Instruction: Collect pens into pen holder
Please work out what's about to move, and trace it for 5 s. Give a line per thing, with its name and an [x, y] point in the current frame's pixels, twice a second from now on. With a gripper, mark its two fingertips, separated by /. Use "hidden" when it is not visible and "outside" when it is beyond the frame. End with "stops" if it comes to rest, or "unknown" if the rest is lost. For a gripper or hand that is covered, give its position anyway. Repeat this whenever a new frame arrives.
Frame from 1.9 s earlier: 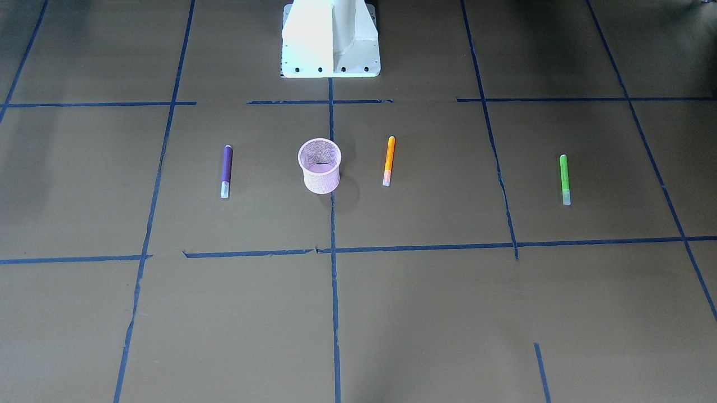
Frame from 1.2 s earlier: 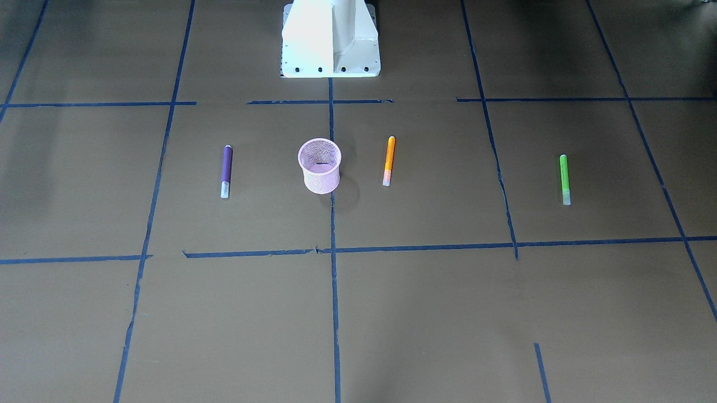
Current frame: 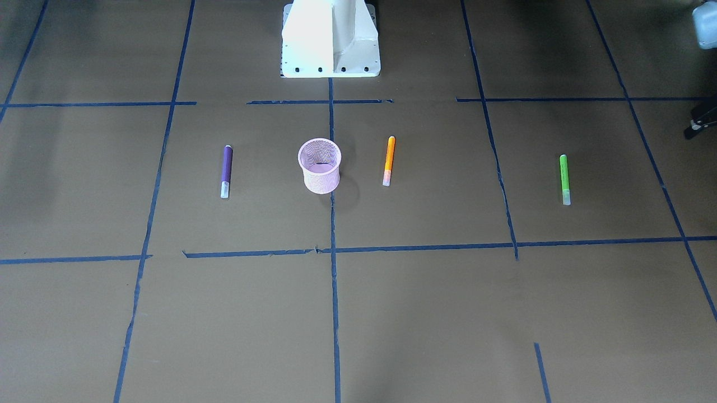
green highlighter pen: [565, 179] [565, 179] [565, 179] [565, 179] [565, 179] [565, 179] [565, 179] [563, 178] [560, 177] [557, 175] [501, 165]
robot's left gripper: outside/[688, 137] [669, 166]/[629, 160] [619, 191]/[582, 185] [593, 204]/[560, 198] [580, 202]/[553, 197] [579, 198]/[555, 194] [579, 195]/[555, 190] [573, 192]/[552, 189] [562, 190]/[555, 189] [557, 187]/[550, 186] [538, 184]/[531, 181]

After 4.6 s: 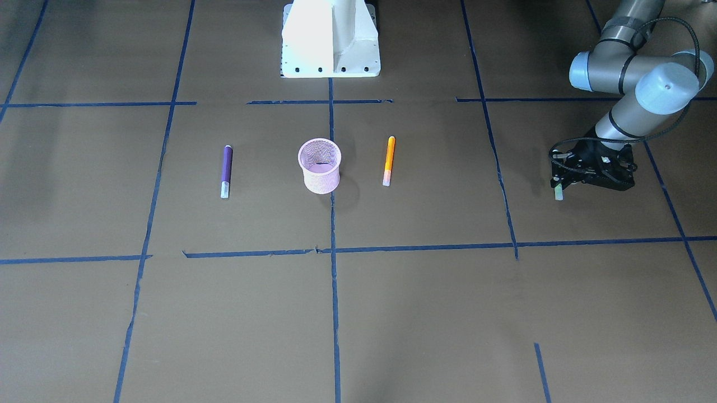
green highlighter pen: [557, 175] [491, 163] [425, 152] [360, 141] [332, 142] [314, 147] [317, 158] [320, 167] stops
robot's left gripper: [556, 187]/[549, 185] [533, 182]/[525, 179] [452, 172]/[444, 168] [352, 154]/[344, 151] [316, 157]/[307, 154] [318, 164]/[310, 162] [319, 166]/[312, 165] [327, 166]/[303, 160] [342, 152]/[305, 144] [394, 135]/[356, 130] [444, 124]/[401, 118]

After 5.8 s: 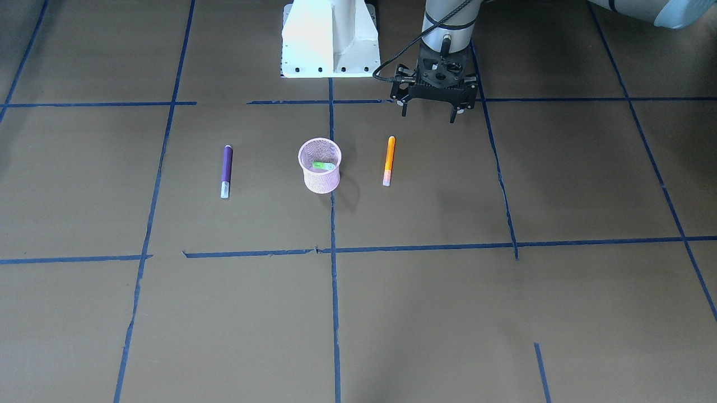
yellow highlighter pen: hidden hidden hidden hidden hidden hidden hidden hidden [62, 189] [109, 180] [199, 162]
robot's left gripper: [449, 122]/[405, 116] [449, 121]/[405, 115] [449, 121]/[405, 115] [448, 121]/[405, 115] [448, 121]/[405, 115] [448, 121]/[404, 115] [448, 121]/[405, 115] [448, 121]/[405, 115] [466, 124]/[421, 121] [490, 128]/[445, 124] [493, 128]/[448, 125]
robot's right gripper: outside outside outside outside outside outside outside outside [14, 193]/[5, 197] [140, 186]/[131, 190] [270, 163]/[262, 167]

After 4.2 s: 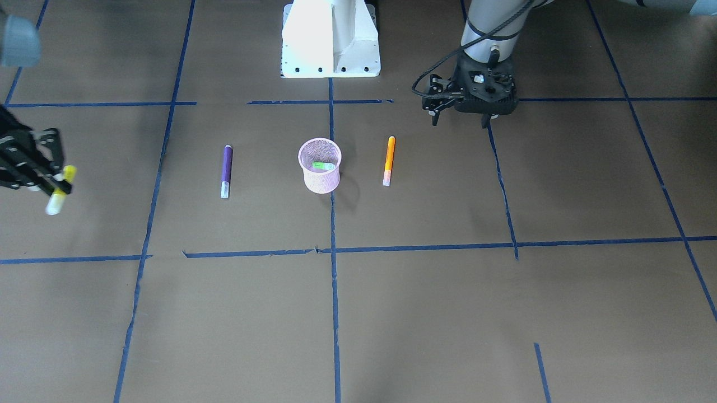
yellow highlighter pen: [62, 189] [152, 171] [243, 154] [309, 142] [315, 146] [320, 150] [316, 156] stops
robot's left gripper: [479, 127]/[434, 124] [493, 128]/[448, 125] [493, 128]/[448, 125] [493, 128]/[447, 125] [492, 128]/[447, 124] [491, 127]/[446, 124] [488, 126]/[443, 123] [471, 125]/[427, 123] [443, 144]/[402, 142] [425, 162]/[387, 161] [408, 165]/[381, 165]
robot's right gripper: [69, 191]/[59, 195] [212, 178]/[203, 182] [303, 150]/[295, 154] [328, 150]/[320, 153] [328, 153]/[321, 156] [334, 150]/[320, 155] [342, 143]/[301, 158] [311, 144]/[267, 156] [256, 153]/[209, 159] [192, 154]/[144, 163] [169, 152]/[121, 163]

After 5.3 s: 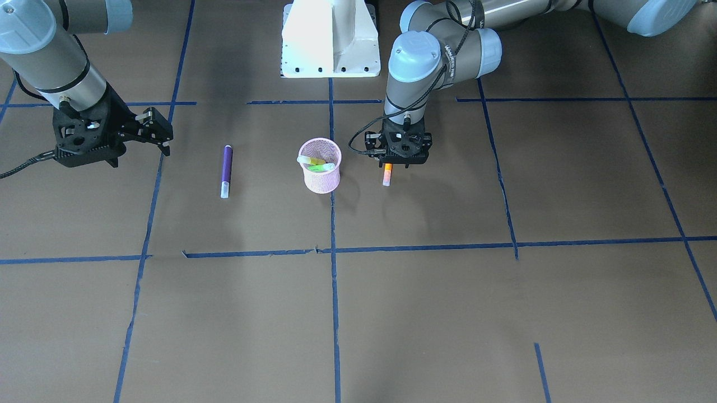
orange highlighter pen: [389, 161] [389, 161] [389, 161] [388, 161] [384, 159] [362, 158] [339, 157] [320, 156] stops
robot's left gripper: [405, 166]/[381, 165] [399, 166]/[376, 165] [399, 168]/[376, 167] [389, 172]/[379, 171] [385, 170]/[378, 170] [373, 167]/[365, 166] [341, 166]/[333, 163] [316, 174]/[308, 171] [313, 171]/[305, 169] [309, 164]/[300, 161] [316, 161]/[282, 146]

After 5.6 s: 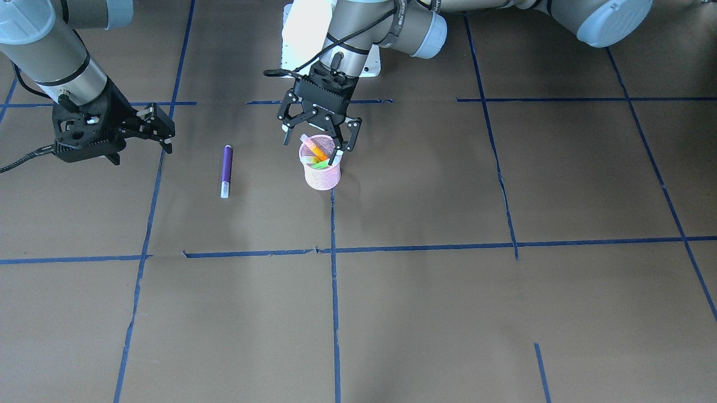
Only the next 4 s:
robot's left gripper: [327, 165]/[287, 147] [368, 171]/[327, 158] [418, 162]/[376, 155] [450, 154]/[407, 148] [448, 149]/[406, 142] stops
robot's right gripper: [170, 149]/[121, 160] [172, 150]/[124, 159] [181, 149]/[133, 157] [214, 160]/[170, 164] [240, 184]/[200, 186] [243, 185]/[207, 185] [244, 181]/[216, 180] [238, 180]/[225, 179] [238, 175]/[231, 175]

